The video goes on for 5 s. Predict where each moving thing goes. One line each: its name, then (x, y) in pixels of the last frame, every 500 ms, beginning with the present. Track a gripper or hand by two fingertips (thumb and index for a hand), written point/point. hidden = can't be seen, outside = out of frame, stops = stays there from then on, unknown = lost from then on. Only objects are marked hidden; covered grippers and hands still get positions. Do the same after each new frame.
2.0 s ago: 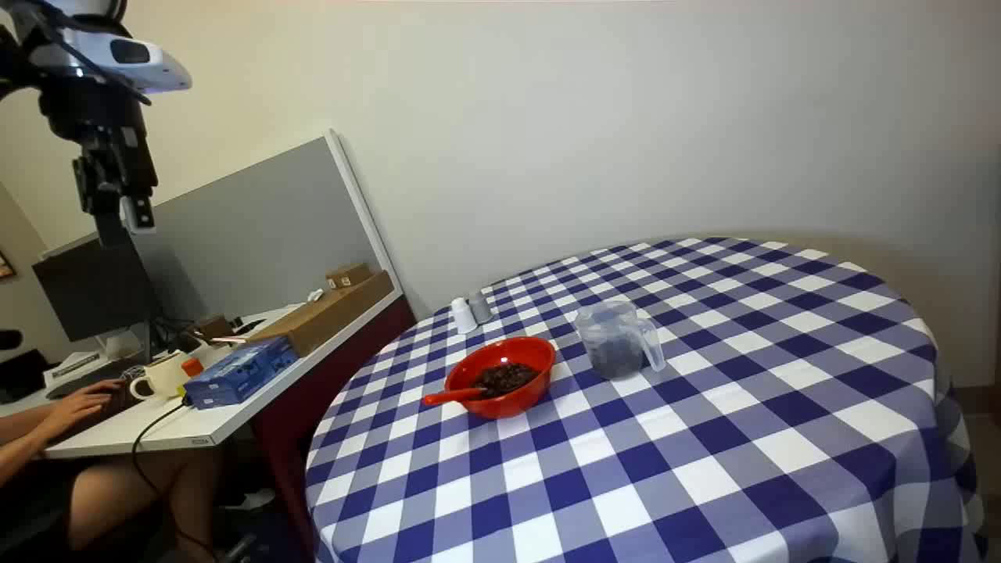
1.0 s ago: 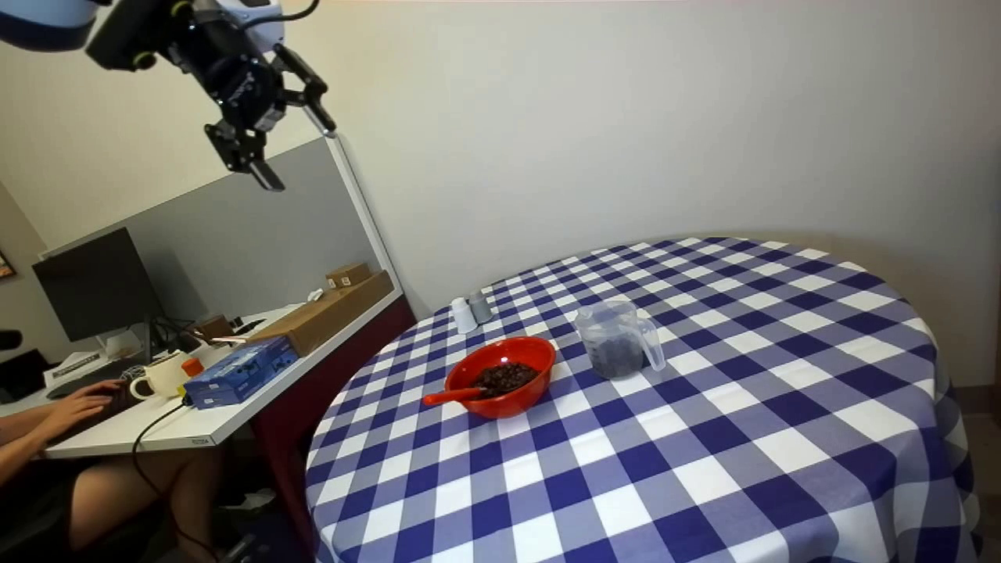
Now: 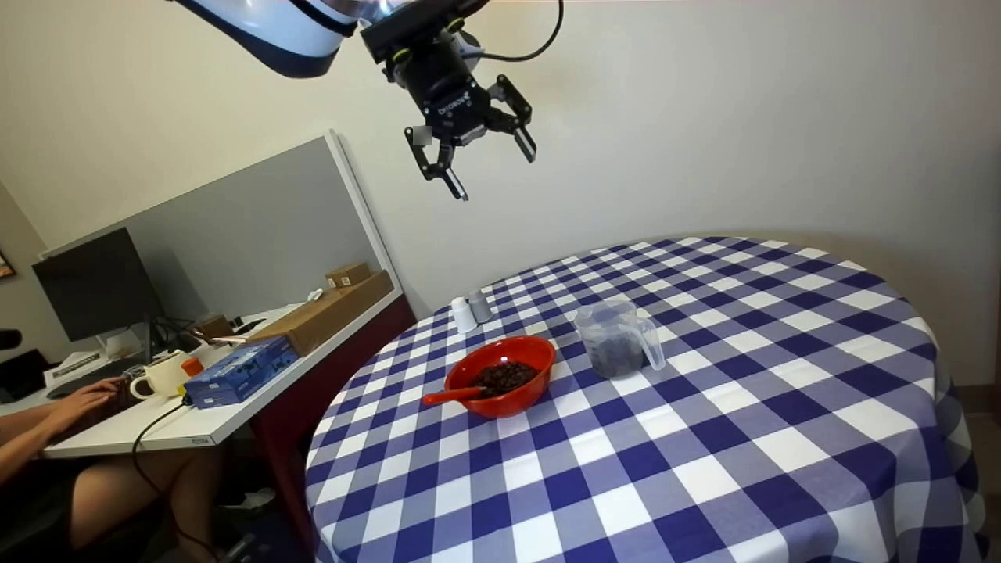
human hand on the right: (92, 396)/(116, 391) (91, 396)/(114, 392) (92, 396)/(113, 396) (95, 396)/(122, 391) (94, 396)/(120, 391) (92, 396)/(115, 391) (77, 401)/(100, 394) (75, 402)/(98, 394) (71, 404)/(93, 397) (65, 407)/(85, 402) (63, 409)/(83, 405)
gripper: (534, 161)/(472, 199) (593, 185)/(527, 223) (640, 207)/(576, 244) (661, 241)/(601, 276) (672, 268)/(610, 300) (670, 288)/(609, 318) (673, 291)/(617, 319) (663, 299)/(609, 324) (661, 292)/(604, 318) (659, 296)/(603, 322) (660, 299)/(606, 326)

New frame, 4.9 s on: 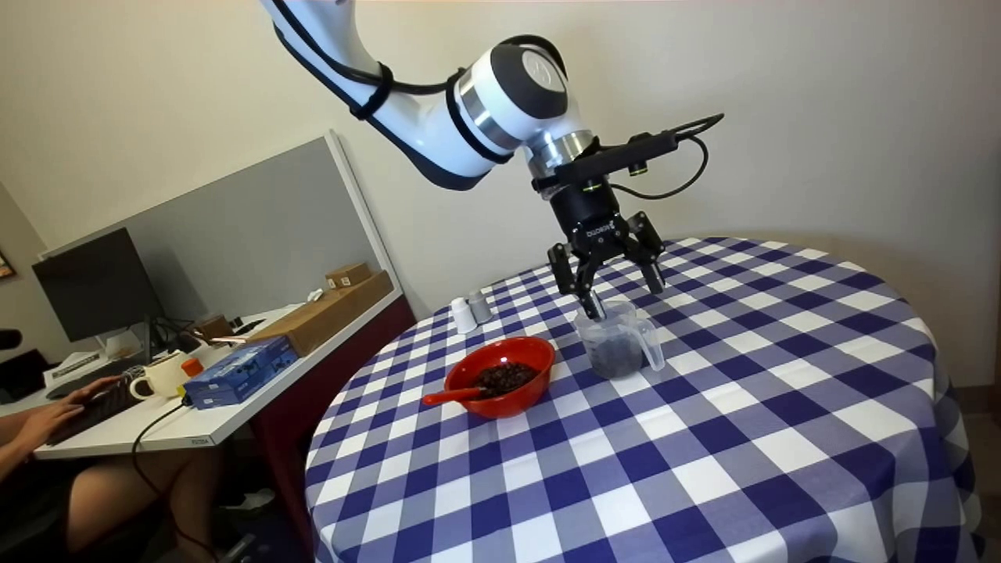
clear plastic measuring cup: (618, 339) (618, 339) (619, 337) (617, 334) (604, 298) (562, 228) (520, 229) (500, 244) (502, 253) (505, 260) (512, 249)
human hand on the left: (94, 393)/(120, 378) (94, 393)/(122, 376) (94, 394)/(120, 378) (94, 394)/(119, 380) (94, 393)/(120, 376) (94, 394)/(120, 379) (94, 393)/(120, 378) (94, 393)/(120, 376) (93, 393)/(120, 374) (92, 393)/(120, 372) (77, 391)/(102, 371)
gripper: (660, 296)/(606, 323) (664, 310)/(610, 337) (669, 328)/(632, 347) (659, 337)/(643, 345) (644, 300)/(631, 308) (599, 195)/(589, 203) (533, 187)/(524, 195) (519, 211)/(511, 219) (515, 214)/(507, 222) (506, 211)/(499, 219) (506, 201)/(501, 208)

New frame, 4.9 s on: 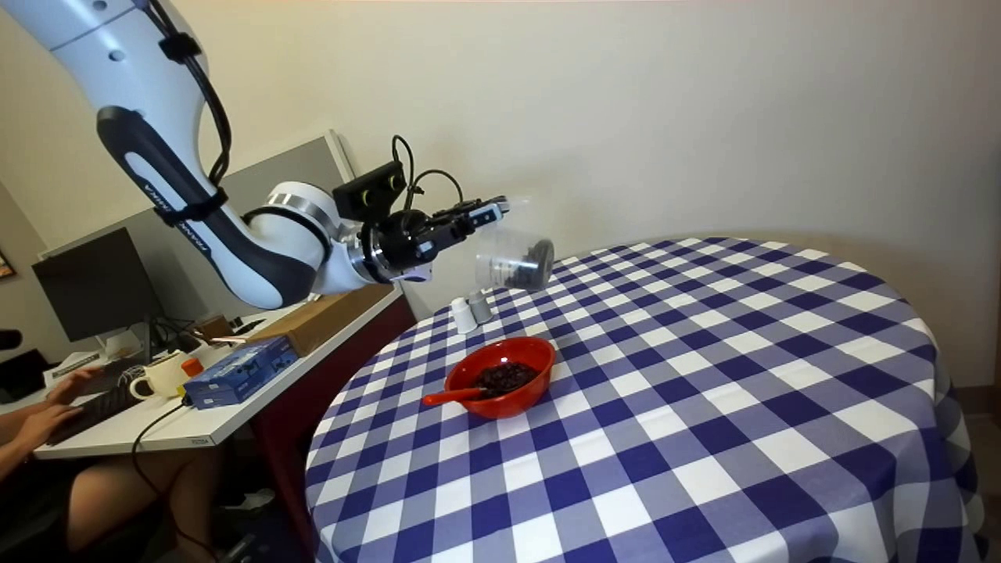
clear plastic measuring cup: (511, 252) (513, 243) (510, 235) (507, 227) (504, 219) (504, 216) (505, 213) (505, 210) (505, 209) (504, 206) (501, 201)
gripper: (507, 203)/(501, 210) (502, 196)/(497, 203) (491, 189)/(487, 195) (483, 183)/(480, 188) (477, 176)/(473, 180) (474, 175)/(471, 179) (474, 171)/(471, 175) (473, 169)/(470, 174) (472, 169)/(470, 173) (469, 166)/(466, 169) (465, 164)/(462, 167)

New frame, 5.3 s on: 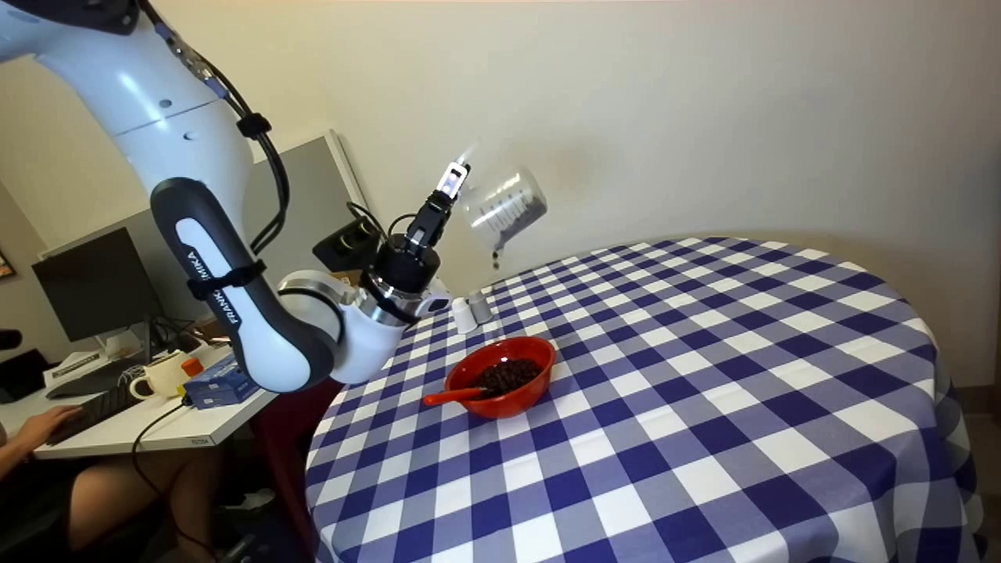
clear plastic measuring cup: (500, 200) (502, 194) (503, 191) (505, 189) (505, 197) (504, 214) (504, 232) (517, 236) (537, 238) (564, 250) (591, 263)
gripper: (463, 163)/(460, 166) (463, 159)/(460, 161) (461, 156)/(459, 158) (462, 152)/(460, 155) (468, 147)/(464, 153) (474, 160)/(469, 170) (483, 190)/(474, 203) (510, 174)/(497, 189) (540, 199)/(522, 214) (593, 228)/(571, 240) (596, 271)/(576, 276)

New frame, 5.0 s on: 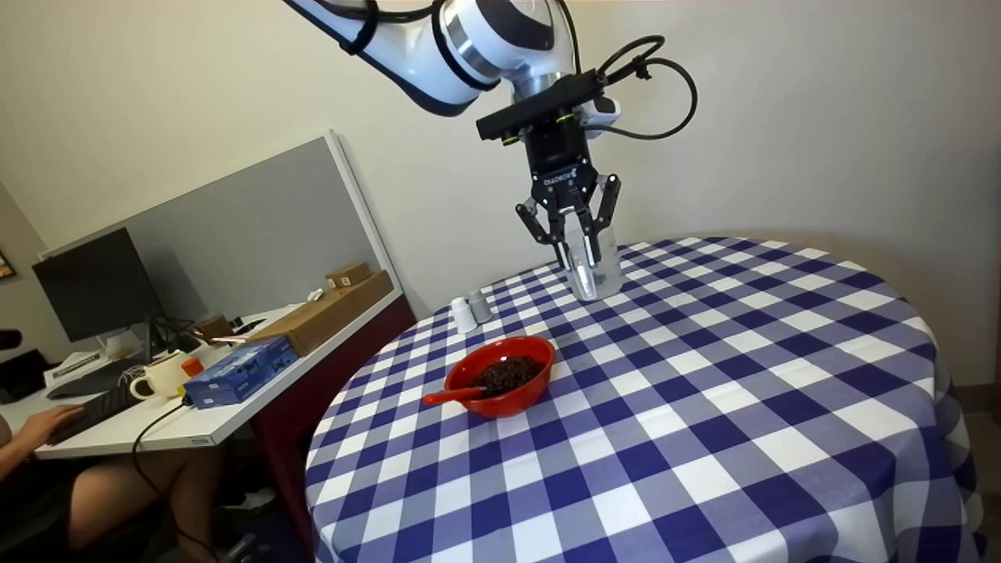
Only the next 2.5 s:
clear plastic measuring cup: (591, 263) (603, 290) (616, 317) (627, 343) stops
gripper: (596, 271)/(576, 276) (622, 295)/(602, 298) (635, 324)/(614, 326) (630, 365)/(607, 366) (639, 371)/(595, 372) (610, 288)/(544, 300)

